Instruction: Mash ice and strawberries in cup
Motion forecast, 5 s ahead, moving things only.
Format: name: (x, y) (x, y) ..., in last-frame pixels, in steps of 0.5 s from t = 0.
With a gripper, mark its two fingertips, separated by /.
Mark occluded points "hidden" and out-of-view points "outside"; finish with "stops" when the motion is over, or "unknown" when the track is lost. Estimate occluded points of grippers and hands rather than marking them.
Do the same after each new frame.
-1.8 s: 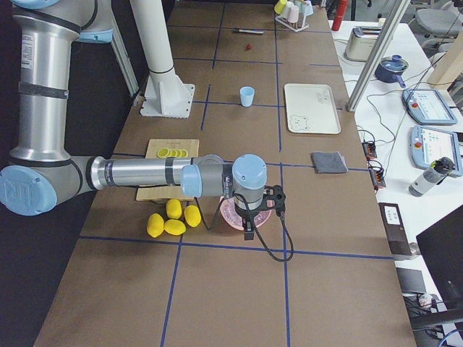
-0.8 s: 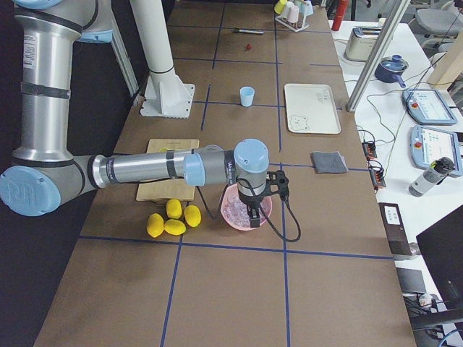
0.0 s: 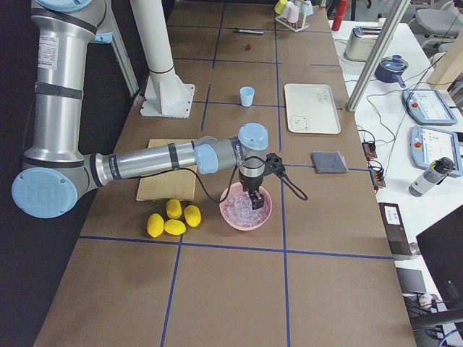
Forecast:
clear ice cube: (254, 216) (254, 216) (254, 216) (254, 216) (254, 216) (254, 216) (254, 216) (254, 212) (255, 197) (257, 183) (255, 154)
robot's right gripper: (246, 191)/(255, 208) (245, 201)/(252, 213) (242, 206)/(248, 215) (242, 204)/(248, 213) (242, 206)/(248, 215) (242, 208)/(248, 218) (242, 208)/(248, 218) (243, 210)/(247, 217) (241, 206)/(244, 210) (247, 183)/(249, 188) (266, 142)/(268, 146)

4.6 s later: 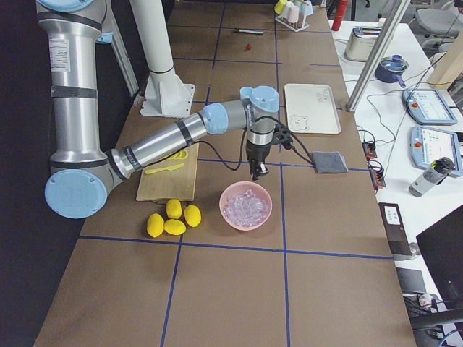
clear ice cube: (257, 179) (254, 144) (252, 110) (250, 83) (250, 85) (249, 86) (249, 88) hidden hidden hidden hidden
robot's right gripper: (253, 174)/(256, 178) (267, 130)/(269, 134) (256, 93)/(257, 97) (249, 79)/(249, 82) (250, 81)/(250, 84) (249, 85)/(249, 87) (249, 85)/(249, 88) (249, 83)/(248, 88) (249, 78)/(248, 88) (250, 74)/(249, 85) (251, 82)/(251, 96)

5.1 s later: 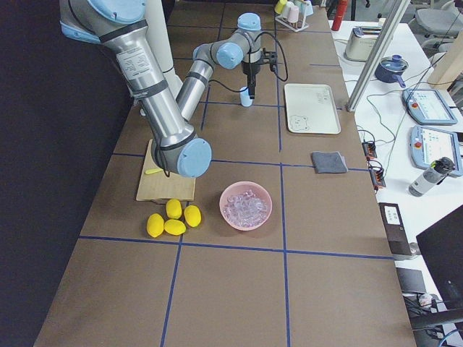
robot's right gripper: (252, 85)/(252, 99) (250, 116)/(253, 132) (239, 153)/(244, 171) (234, 178)/(239, 196) (232, 187)/(236, 204) (234, 194)/(238, 208) (236, 198)/(240, 210) stops

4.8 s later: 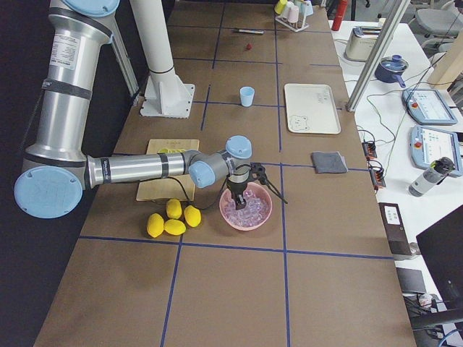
clear ice cube: (240, 208) (241, 206) (242, 203) (245, 188) (250, 158) (256, 128) (257, 107) (252, 100) (246, 92) hidden hidden
robot's right gripper: (234, 198)/(238, 209) (234, 199)/(238, 209) (235, 199)/(237, 204) (239, 192)/(241, 196) (248, 170)/(250, 175) (261, 130)/(262, 134) (253, 98)/(254, 101) (247, 88)/(247, 91) (244, 86)/(244, 89) stops

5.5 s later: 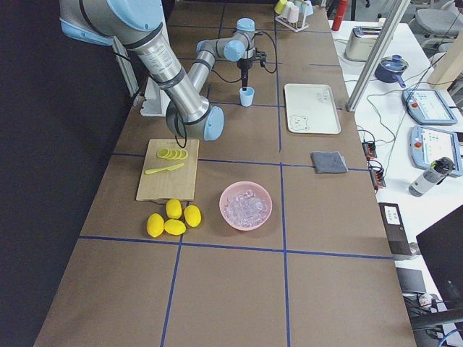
robot's right gripper: (244, 82)/(244, 90) (246, 79)/(246, 90) (258, 77)/(258, 89) (261, 93)/(263, 107) (252, 126)/(256, 142) (245, 154)/(248, 172) (244, 175)/(247, 194) (251, 184)/(254, 203) (253, 190)/(255, 209) (252, 196)/(254, 213) (254, 196)/(256, 210)

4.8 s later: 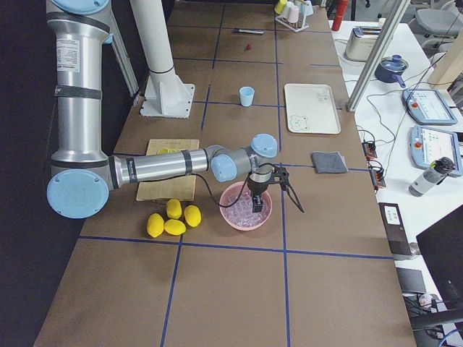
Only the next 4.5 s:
clear ice cube: (256, 211) (256, 211) (256, 211) (256, 211) (256, 211) (256, 211) (256, 207) (257, 194) (259, 155) (261, 116)
robot's right gripper: (253, 196)/(255, 212) (255, 198)/(256, 210) (254, 199)/(256, 211) (253, 200)/(255, 211) (252, 200)/(253, 211) (252, 200)/(253, 211) (253, 203)/(253, 207) (254, 194)/(255, 199) (259, 160)/(260, 164) (260, 111)/(261, 115)

